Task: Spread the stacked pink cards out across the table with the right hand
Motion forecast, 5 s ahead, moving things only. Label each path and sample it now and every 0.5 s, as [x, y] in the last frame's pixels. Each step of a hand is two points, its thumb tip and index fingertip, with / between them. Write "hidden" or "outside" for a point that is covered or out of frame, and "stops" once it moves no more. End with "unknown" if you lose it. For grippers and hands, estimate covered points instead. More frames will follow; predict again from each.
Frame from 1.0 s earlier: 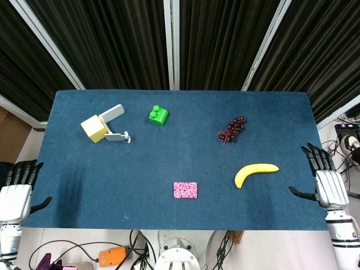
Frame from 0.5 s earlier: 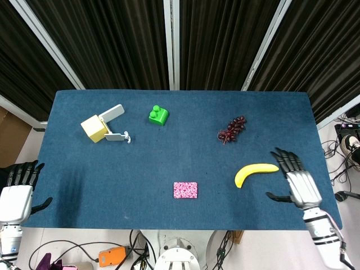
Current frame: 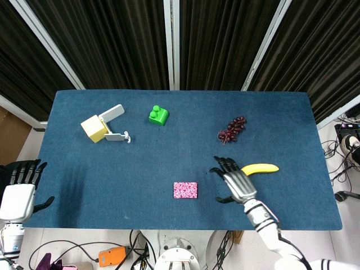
pink patterned card: [186, 190] [186, 190] [186, 190] [186, 190] [186, 189] [190, 180] [200, 166] [202, 164] stops
right robot hand: [216, 198]/[210, 170] [195, 203]/[187, 178] [191, 201]/[185, 179] [189, 200]/[184, 180] [188, 198]/[184, 179] [192, 190]/[188, 170] [202, 176]/[199, 156] [205, 174]/[201, 154] [201, 184]/[194, 162] [192, 198]/[184, 177] [189, 199]/[182, 181]

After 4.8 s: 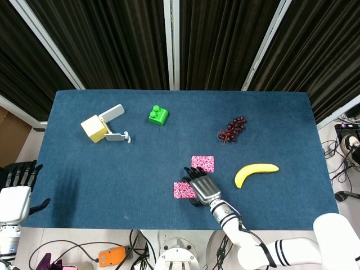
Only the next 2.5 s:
pink patterned card: [185, 190] [185, 190] [185, 189] [200, 187] [219, 194] [227, 200]
left robot hand: [49, 199]/[42, 165] [49, 199]/[41, 165] [49, 199]/[41, 165] [50, 199]/[43, 164] [53, 198]/[46, 163] [55, 196]/[49, 161]
right robot hand: [190, 199]/[182, 181] [189, 199]/[182, 181] [189, 198]/[182, 180] [204, 197]/[197, 177] [225, 205]/[216, 185] [236, 204]/[227, 181]

